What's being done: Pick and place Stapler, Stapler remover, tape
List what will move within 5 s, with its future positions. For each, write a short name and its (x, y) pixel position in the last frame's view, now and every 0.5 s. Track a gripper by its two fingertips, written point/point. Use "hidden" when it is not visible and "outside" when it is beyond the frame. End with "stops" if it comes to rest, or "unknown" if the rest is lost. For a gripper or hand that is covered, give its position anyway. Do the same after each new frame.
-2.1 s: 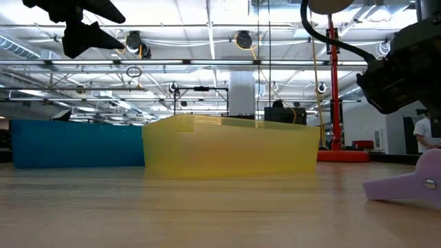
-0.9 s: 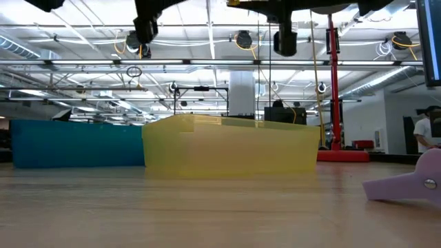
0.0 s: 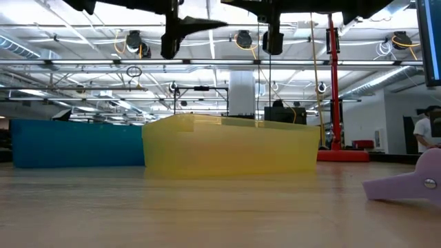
small yellow stapler: (227, 0) (227, 2) (225, 6) (199, 69) hidden hidden hidden hidden hidden hidden hidden
robot's left gripper: (225, 21)/outside (237, 18)/outside (237, 14)/(237, 7) (209, 67)/(211, 62) (184, 121)/(187, 120) (187, 128)/(190, 127) (184, 143)/(188, 143) (176, 144)/(181, 144) (173, 142)/(186, 140) (169, 81)/(180, 74) (115, 41)/(125, 23)
robot's right gripper: outside outside/(222, 5) outside/(222, 11) outside/(223, 19) outside/(224, 19) outside/(223, 23) outside/(223, 23) outside/(223, 23) outside/(223, 23) outside/(224, 19) outside/(228, 3)

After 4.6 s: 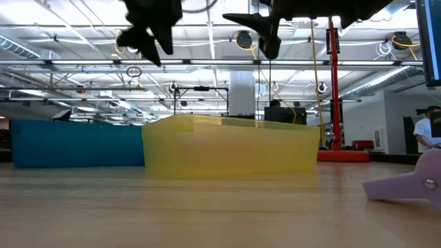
small green stapler: hidden hidden hidden hidden hidden hidden (58, 117) (162, 58) (190, 75) hidden hidden
robot's left gripper: (161, 70)/(172, 61) (99, 41)/(106, 22) (11, 115)/outside (1, 122)/outside outside outside (14, 148)/outside (168, 58)/(170, 55) (198, 96)/(201, 94) (201, 124)/(204, 123) (196, 138)/(200, 137)
robot's right gripper: outside/(224, 17) outside/(229, 2) outside/(229, 2) outside/(229, 2) outside/(229, 2) outside/(229, 2) outside/(229, 3) outside outside/(267, 14) (318, 15)/(312, 33) (331, 26)/(324, 44)

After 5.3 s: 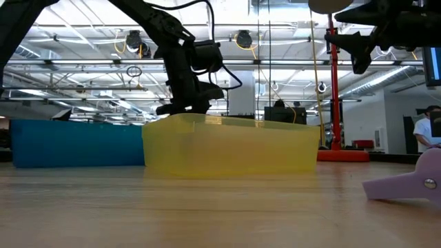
robot's left gripper: (192, 138)/(201, 137) (198, 105)/(209, 99) (224, 27)/(229, 9) (285, 8)/outside (325, 42)/(346, 10) (193, 97)/(213, 70) (112, 34)/outside (77, 30)/outside (72, 34)/(72, 6) (61, 55)/(61, 45) (60, 34)/(56, 19)
robot's right gripper: (331, 20)/(324, 39) (331, 20)/(324, 38) (331, 20)/(324, 39) (331, 20)/(324, 39) (333, 17)/(326, 37) outside outside outside outside outside (429, 85)/(424, 111)

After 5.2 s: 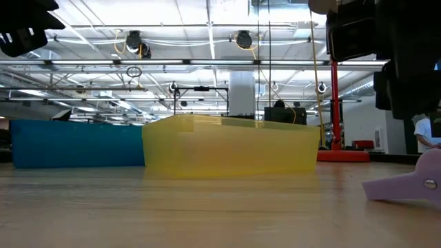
purple staple remover: (420, 181) (420, 181) (420, 181) (420, 181) (396, 145) (256, 34) (238, 99) (241, 123) hidden hidden hidden
robot's left gripper: (61, 25)/(56, 9) (60, 26)/(55, 10) (60, 25)/(54, 9) (59, 24)/(53, 8) (59, 21)/(53, 4) (60, 21)/(55, 5) (63, 10)/outside (94, 25)/(90, 12) (111, 39)/(105, 28) (94, 46)/(86, 38) (91, 56)/(84, 47)
robot's right gripper: (406, 88)/(403, 117) (407, 87)/(402, 137) outside outside/(437, 207) (415, 159)/(414, 164) (263, 38)/(263, 41) (243, 97)/(244, 98) (248, 123)/(248, 124) (251, 125)/(251, 125) (253, 126)/(254, 127) (258, 107)/(259, 111)

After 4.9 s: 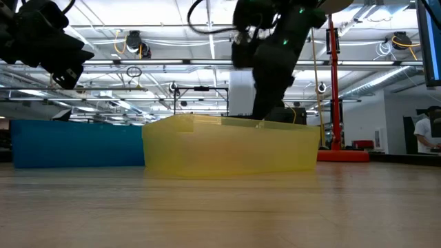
translucent tape roll: hidden hidden hidden hidden hidden hidden (437, 61) (336, 47) hidden hidden hidden
robot's right gripper: (253, 121)/(254, 123) (391, 39)/(390, 51) outside outside outside outside outside (329, 24)/(333, 41) (233, 84)/(237, 93) (213, 138)/(217, 141) (216, 154)/(221, 157)

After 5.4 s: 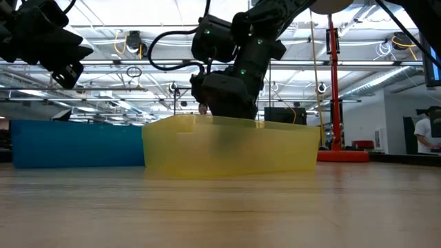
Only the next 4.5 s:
robot's left gripper: (90, 52)/(82, 42) (90, 52)/(83, 42) (83, 46)/(73, 36) (84, 55)/(75, 47) (91, 39)/(82, 30) (91, 34)/(82, 25) (94, 41)/(86, 33) (97, 53)/(89, 46) (99, 55)/(92, 49) (99, 55)/(93, 49)
robot's right gripper: (215, 153)/(223, 158) (215, 141)/(226, 151) (236, 74)/(239, 92) (317, 58)/(312, 77) (356, 41)/(346, 63) (367, 44)/(354, 65) (356, 72)/(346, 91) (351, 75)/(344, 94) (352, 78)/(344, 94) (343, 86)/(340, 95)

